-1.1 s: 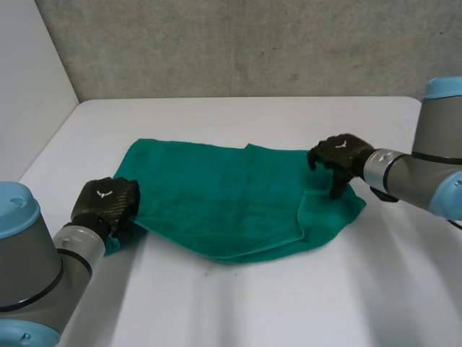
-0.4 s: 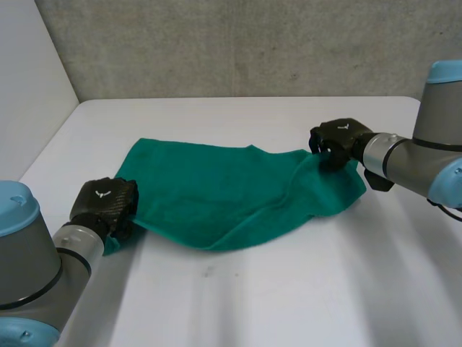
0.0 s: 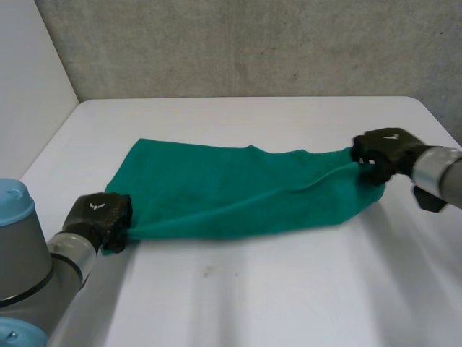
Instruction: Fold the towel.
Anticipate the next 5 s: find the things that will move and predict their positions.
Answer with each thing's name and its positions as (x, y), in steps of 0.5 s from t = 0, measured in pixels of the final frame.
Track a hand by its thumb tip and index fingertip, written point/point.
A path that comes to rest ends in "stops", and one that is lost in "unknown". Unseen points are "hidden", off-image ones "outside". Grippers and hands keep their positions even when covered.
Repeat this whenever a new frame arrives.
green towel: (234, 190) (245, 224) (256, 202) (245, 200) (244, 199) (242, 199) (242, 199) (246, 200) (257, 202) (255, 211) (255, 212)
left robot hand: (121, 244)/(127, 228) (120, 288)/(133, 267) (162, 176)/(169, 160) (158, 177)/(173, 143) (126, 183)/(150, 130) (115, 189)/(128, 138) (110, 198)/(119, 142) (115, 205)/(124, 144) (116, 203)/(125, 138) (147, 203)/(160, 137) (214, 213)/(230, 149)
right robot hand: (365, 178)/(355, 158) (429, 247)/(414, 228) (388, 179)/(378, 159) (376, 182)/(362, 144) (382, 189)/(369, 136) (378, 223)/(361, 171) (385, 230)/(368, 186) (356, 211)/(344, 191) (280, 187)/(261, 169) (222, 235)/(197, 211) (312, 226)/(290, 179)

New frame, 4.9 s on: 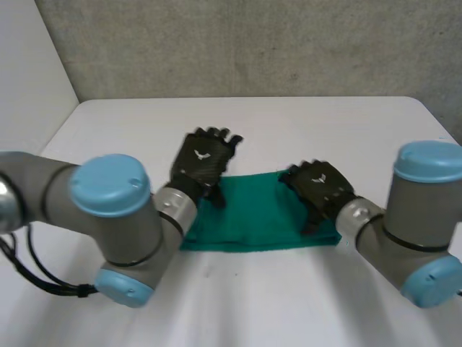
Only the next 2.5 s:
green towel: (256, 213) (252, 209) (222, 213) (224, 214) (213, 215) (214, 215)
left robot hand: (220, 205)/(238, 140) (191, 247)/(197, 189) (140, 200)/(148, 132) (222, 228)/(227, 166) (176, 248)/(178, 192) (113, 136)/(111, 54)
right robot hand: (307, 231)/(283, 179) (332, 206)/(316, 176) (201, 234)/(176, 202) (272, 224)/(252, 168) (260, 241)/(238, 192) (354, 121)/(352, 45)

